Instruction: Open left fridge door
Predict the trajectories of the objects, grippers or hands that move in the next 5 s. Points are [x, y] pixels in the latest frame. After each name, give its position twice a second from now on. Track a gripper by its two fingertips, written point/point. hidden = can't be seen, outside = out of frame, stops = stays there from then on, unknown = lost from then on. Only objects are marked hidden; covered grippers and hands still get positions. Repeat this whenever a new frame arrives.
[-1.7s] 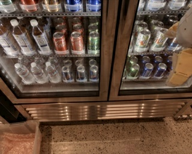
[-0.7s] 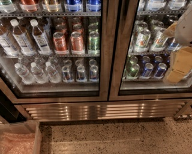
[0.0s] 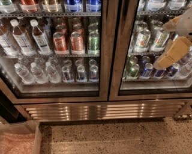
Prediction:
gripper: [163, 27]/[155, 66] [155, 28]/[149, 66] [147, 28]/[143, 66] [136, 24]/[132, 62] [124, 20]/[122, 58] [121, 18]/[119, 54] [120, 18]/[119, 54] [115, 17]/[114, 56] [115, 17]/[114, 55] stops

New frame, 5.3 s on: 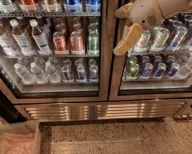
gripper: [115, 14]/[115, 53] [118, 10]/[114, 49] [125, 0]/[115, 39] [124, 0]/[113, 39] [118, 5]/[108, 42] [114, 9]/[102, 44] [112, 8]/[99, 43] [112, 9]/[99, 44] [113, 9]/[100, 44] [111, 10]/[99, 38] [109, 12]/[100, 28]

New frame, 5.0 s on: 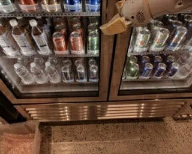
gripper: [109, 12]/[100, 28] [108, 12]/[101, 26] [107, 13]/[102, 24] [107, 13]/[103, 22] [106, 13]/[105, 20] [106, 14]/[105, 20] [106, 16]/[104, 20] [106, 16]/[104, 20] [105, 16]/[103, 20] [106, 17]/[103, 27] [114, 23]/[106, 46]

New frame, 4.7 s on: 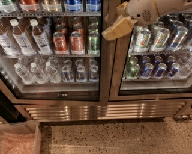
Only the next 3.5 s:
steel-framed glass fridge door: [58, 52] [57, 54] [57, 57] [56, 62] [49, 70] [30, 98] [14, 119] [8, 108]
gripper: [106, 18]/[102, 34] [119, 25]/[107, 53] [127, 29]/[111, 67] [124, 39]/[114, 65] [117, 48]/[115, 54] [116, 48]/[116, 52] [118, 46]/[114, 56] [126, 37]/[113, 68]

